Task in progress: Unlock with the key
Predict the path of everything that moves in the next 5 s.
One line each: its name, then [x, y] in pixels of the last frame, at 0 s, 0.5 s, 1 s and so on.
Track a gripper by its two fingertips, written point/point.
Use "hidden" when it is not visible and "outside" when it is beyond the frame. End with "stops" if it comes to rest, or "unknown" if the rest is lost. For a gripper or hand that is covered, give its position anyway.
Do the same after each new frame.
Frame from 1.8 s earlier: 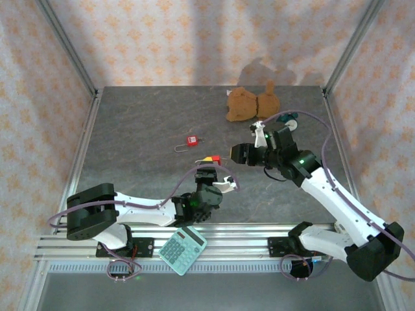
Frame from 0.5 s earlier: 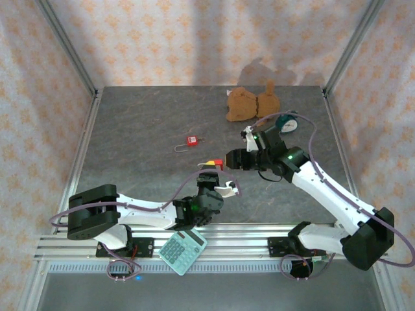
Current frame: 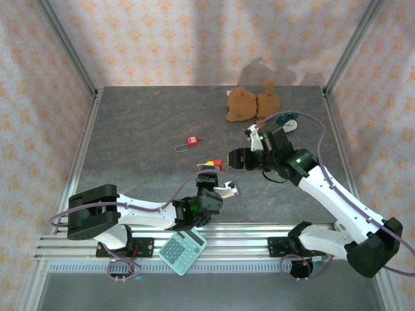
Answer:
red padlock with long shackle: [214, 165] [214, 166] [215, 167] [216, 166] [217, 165] [218, 164] [219, 164] [219, 164] [220, 157] [221, 158] [222, 161]
small metal key: [225, 163] [226, 165] [226, 166] [227, 165] [228, 164] [229, 163] [230, 163] [230, 163] [232, 156] [233, 157] [234, 160]
robot's left gripper: [211, 164]/[212, 168] [212, 164]/[212, 169] [212, 165]/[213, 170] [212, 165]/[213, 169] [217, 165]/[217, 169] [217, 162]/[219, 166] [218, 162]/[219, 166] [217, 159]/[220, 169] [198, 158]/[207, 172] [178, 151]/[193, 165] [185, 154]/[199, 171]
robot's right gripper: [229, 159]/[241, 158] [225, 164]/[237, 163] [226, 164]/[237, 163] [226, 161]/[238, 162] [224, 159]/[232, 168] [224, 158]/[227, 164] [224, 158]/[227, 163] [225, 159]/[228, 162] [228, 152]/[231, 155] [228, 153]/[231, 156] [230, 155]/[233, 158]

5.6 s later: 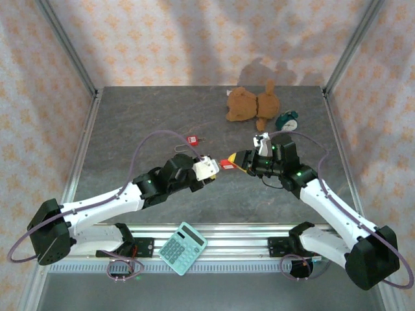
small metal key: [236, 163] [236, 163] [237, 163] [237, 164] [236, 166] [235, 167] [233, 167] [232, 165] [233, 162] [233, 159] [235, 155]
robot's left gripper: [208, 161]/[214, 172] [213, 166]/[213, 166] [211, 164]/[211, 165] [206, 165]/[207, 167] [207, 152]/[215, 169] [218, 161]/[222, 173] [219, 164]/[222, 173] [219, 168]/[220, 171] [219, 164]/[220, 167] [222, 157]/[224, 160] [219, 154]/[226, 168]

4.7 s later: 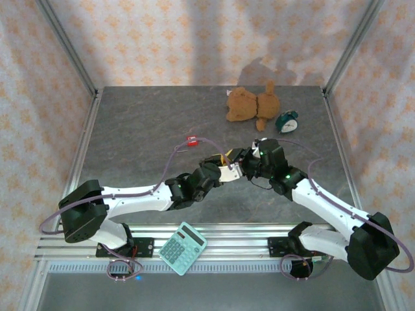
red padlock with long shackle: [224, 163] [226, 159] [224, 157] [225, 158] [225, 159] [225, 159] [225, 160] [224, 163] [223, 166] [222, 169] [222, 172]
small metal key: [233, 158] [235, 153] [234, 150] [234, 152] [234, 153] [234, 152] [234, 153] [233, 155] [232, 158] [230, 161] [228, 164]
robot's left gripper: [223, 157]/[224, 160] [214, 151]/[224, 169] [203, 155]/[215, 175] [213, 153]/[225, 167] [218, 154]/[228, 166] [221, 158]/[226, 164] [222, 158]/[226, 164] [221, 158]/[225, 164] [218, 162]/[223, 168] [219, 170]/[223, 175] [217, 174]/[222, 179]
robot's right gripper: [227, 156]/[229, 160] [230, 158]/[232, 160] [227, 157]/[229, 158] [227, 160]/[229, 161] [226, 161]/[227, 162] [226, 161]/[227, 161] [225, 161]/[228, 162] [225, 161]/[231, 163] [241, 154]/[248, 158] [248, 157]/[256, 163] [248, 159]/[257, 164]

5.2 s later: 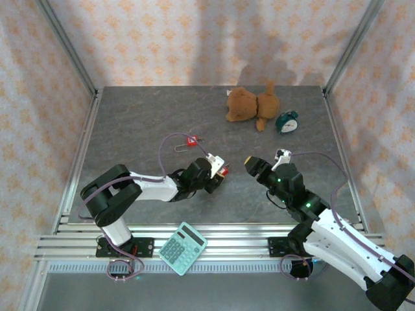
small metal key: [228, 165] [230, 165] [233, 164] [236, 166] [236, 170] [234, 168] [231, 166] [227, 165] stops
robot's left gripper: [217, 172]/[221, 176] [214, 169]/[219, 172] [214, 168]/[219, 171] [224, 174]/[228, 177] [224, 176]/[228, 180] [222, 173]/[226, 177] [216, 168]/[221, 172] [202, 154]/[221, 167] [170, 131]/[196, 142] [130, 155]/[157, 156] [116, 160]/[141, 156]
robot's right gripper: [248, 159]/[257, 165] [248, 159]/[257, 165] [249, 159]/[258, 165] [248, 160]/[257, 165] [248, 159]/[257, 165] [248, 159]/[257, 165] [247, 160]/[257, 166] [248, 161]/[258, 167] [260, 132]/[279, 141] [263, 140]/[287, 147] [266, 138]/[290, 146]

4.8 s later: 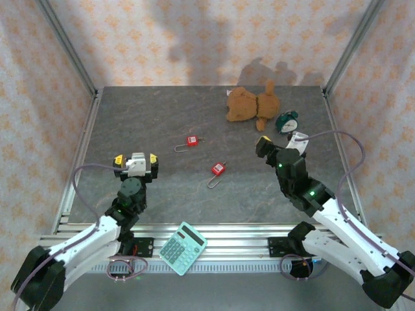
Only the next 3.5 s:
robot's left gripper: [122, 156]/[149, 155] [114, 156]/[138, 151] [121, 143]/[144, 140] stops
robot's right gripper: [266, 138]/[290, 146] [268, 142]/[292, 149] [267, 157]/[291, 159] [278, 151]/[302, 155] [281, 143]/[303, 148] stops

